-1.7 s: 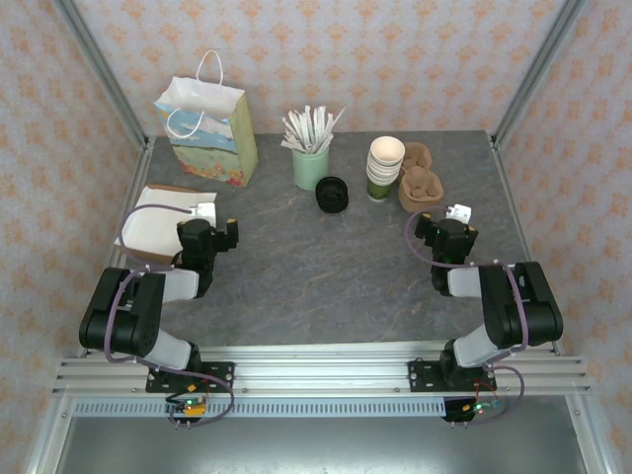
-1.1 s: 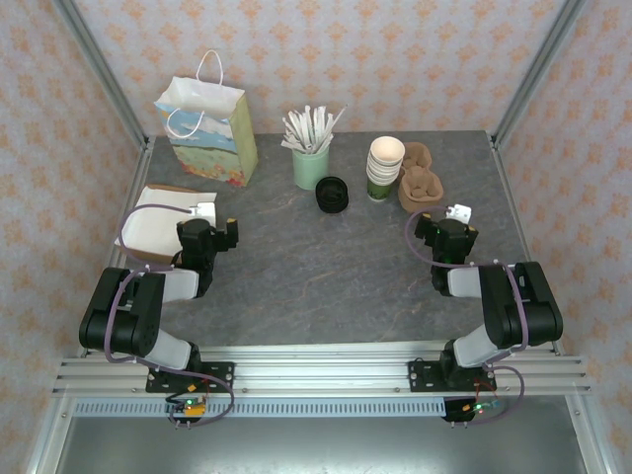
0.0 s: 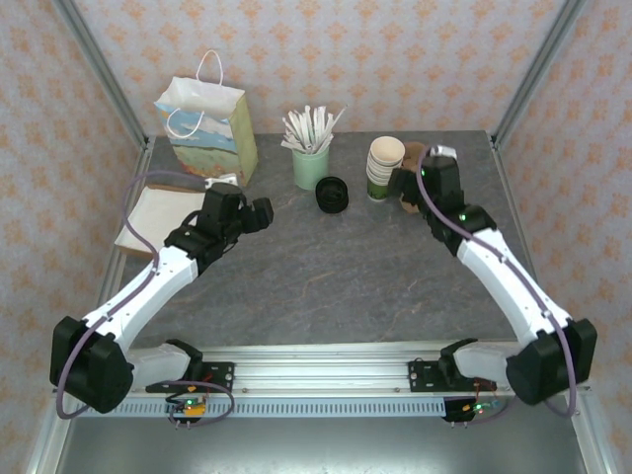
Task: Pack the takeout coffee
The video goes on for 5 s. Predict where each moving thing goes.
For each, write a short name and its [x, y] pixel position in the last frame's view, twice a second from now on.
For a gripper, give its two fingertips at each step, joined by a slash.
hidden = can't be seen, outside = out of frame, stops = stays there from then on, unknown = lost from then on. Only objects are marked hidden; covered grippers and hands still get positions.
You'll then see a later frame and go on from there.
green paper cup: [385, 159] [385, 159] [385, 159] [385, 159] [381, 163] [372, 175] [362, 186] [340, 221] [323, 251] stops
robot's left gripper: [234, 211]/[264, 205] [249, 214]/[279, 211] [268, 206]/[297, 206] [278, 203]/[306, 204] [278, 203]/[306, 203] [278, 202]/[306, 203] [263, 199]/[292, 198] [231, 209]/[264, 205] [229, 212]/[262, 208] [233, 213]/[266, 210] [244, 213]/[276, 210]
robot's right gripper: [401, 175]/[433, 184] [398, 149]/[414, 155] [397, 146]/[408, 149] [401, 150]/[408, 152] [401, 149]/[404, 150] [402, 146]/[403, 146] [415, 127]/[415, 127] [354, 219]/[354, 219] [337, 239]/[338, 239] [334, 231]/[352, 229] [343, 190]/[361, 191]

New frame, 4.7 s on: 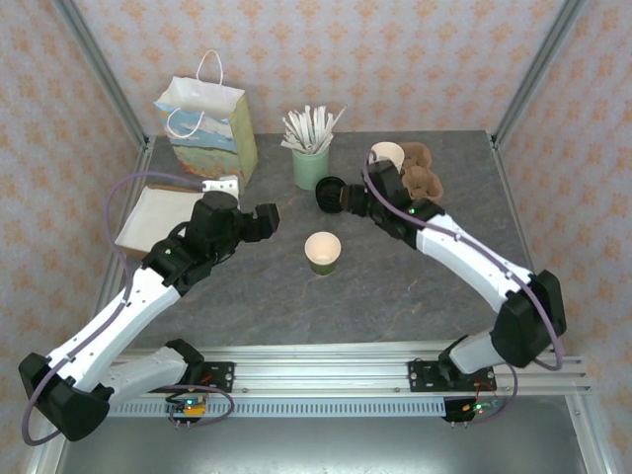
robot's right gripper: [348, 195]/[367, 196] [342, 186]/[359, 187] [340, 185]/[352, 185] stops

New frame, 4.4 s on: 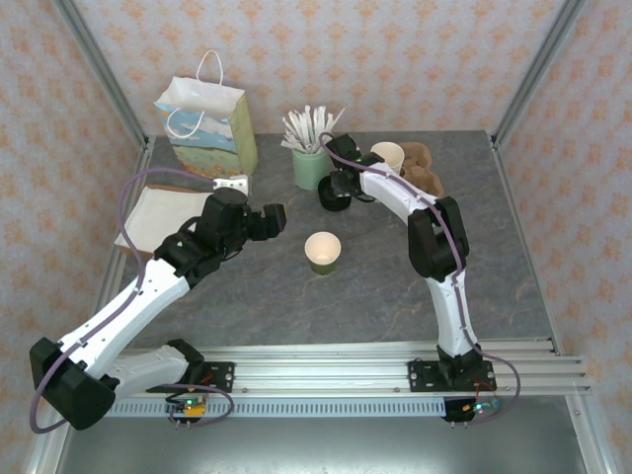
black plastic lid: [334, 191] [335, 189] [335, 186] [336, 188] [334, 190] [333, 190] [331, 185] [330, 184] [328, 196] [324, 204] [323, 204]
robot's left gripper: [247, 212]/[279, 210] [247, 212]/[279, 209] [247, 212]/[279, 210] [251, 213]/[282, 211] [251, 213]/[282, 211] [251, 213]/[282, 211] [251, 213]/[282, 211] [253, 211]/[284, 209] [277, 210]/[304, 206] [300, 207]/[317, 202] [301, 204]/[315, 201]
robot's right gripper: [346, 187]/[351, 187] [346, 184]/[350, 184] [347, 184]/[351, 183] [349, 180]/[356, 180] [345, 185]/[355, 184] [342, 185]/[348, 184] [344, 185]/[346, 185] [347, 172]/[348, 172] [342, 194]/[344, 194] [337, 201]/[338, 201] [336, 200]/[338, 200]

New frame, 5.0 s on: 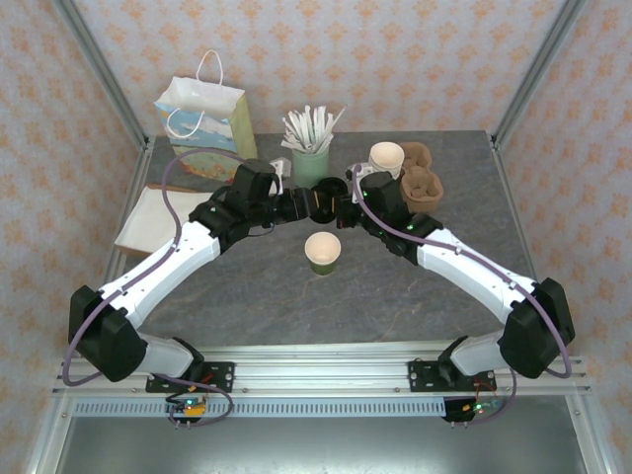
black plastic lid: [323, 204] [318, 181] [314, 157] [307, 147] [308, 144] [309, 143] [310, 145] [312, 168] [316, 222] [320, 244] [323, 245]
robot's left gripper: [301, 204]/[315, 201] [271, 186]/[291, 183] [288, 150]/[297, 148] [299, 141]/[301, 131] [303, 142]/[301, 129] [308, 147]/[308, 136] [308, 148]/[310, 138] [300, 157]/[308, 148] [301, 225]/[323, 229] [309, 240]/[330, 249] [312, 240]/[333, 249]
robot's right gripper: [337, 200]/[338, 200] [342, 171]/[342, 171] [323, 157]/[323, 157] [312, 155]/[312, 155] [311, 150]/[311, 150] [310, 151]/[310, 152] [312, 153]/[312, 153] [314, 156]/[320, 164] [383, 171]/[408, 179] [393, 202]/[421, 207] [395, 203]/[423, 209]

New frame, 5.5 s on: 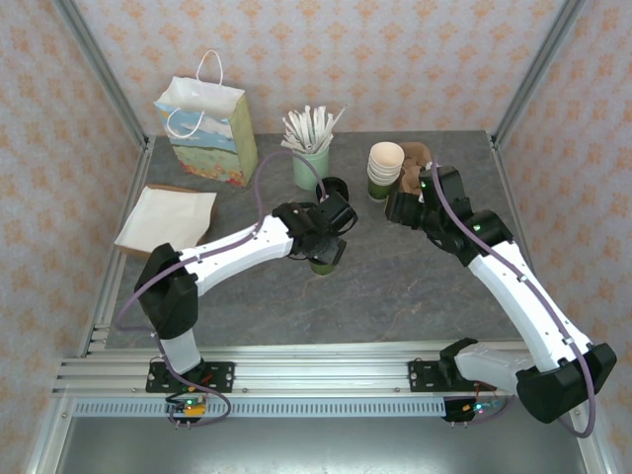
robot's left gripper: [313, 241]/[333, 251] [312, 240]/[332, 249] [312, 240]/[332, 249] [312, 244]/[333, 253] [312, 246]/[332, 256] [314, 244]/[334, 254] [308, 246]/[332, 258] [306, 248]/[333, 261] [304, 245]/[332, 258] [304, 246]/[331, 258] [304, 251]/[330, 262]

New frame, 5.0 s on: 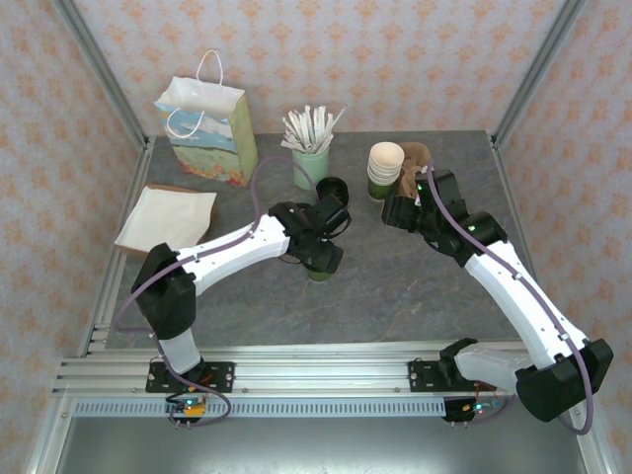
robot's left gripper: [304, 251]/[330, 262] [305, 252]/[328, 263] [306, 248]/[331, 260] [305, 247]/[332, 259] [292, 223]/[323, 232] [222, 187]/[257, 183] [202, 170]/[229, 153] [209, 182]/[235, 166] [209, 182]/[236, 168] [199, 153]/[225, 136] [205, 154]/[230, 137]
robot's right gripper: [391, 208]/[419, 213] [390, 210]/[418, 214] [389, 210]/[417, 215] [389, 210]/[417, 215] [390, 210]/[418, 213] [372, 214]/[401, 209] [366, 208]/[396, 204] [406, 199]/[437, 201] [418, 178]/[440, 182] [418, 168]/[437, 171] [411, 167]/[427, 168]

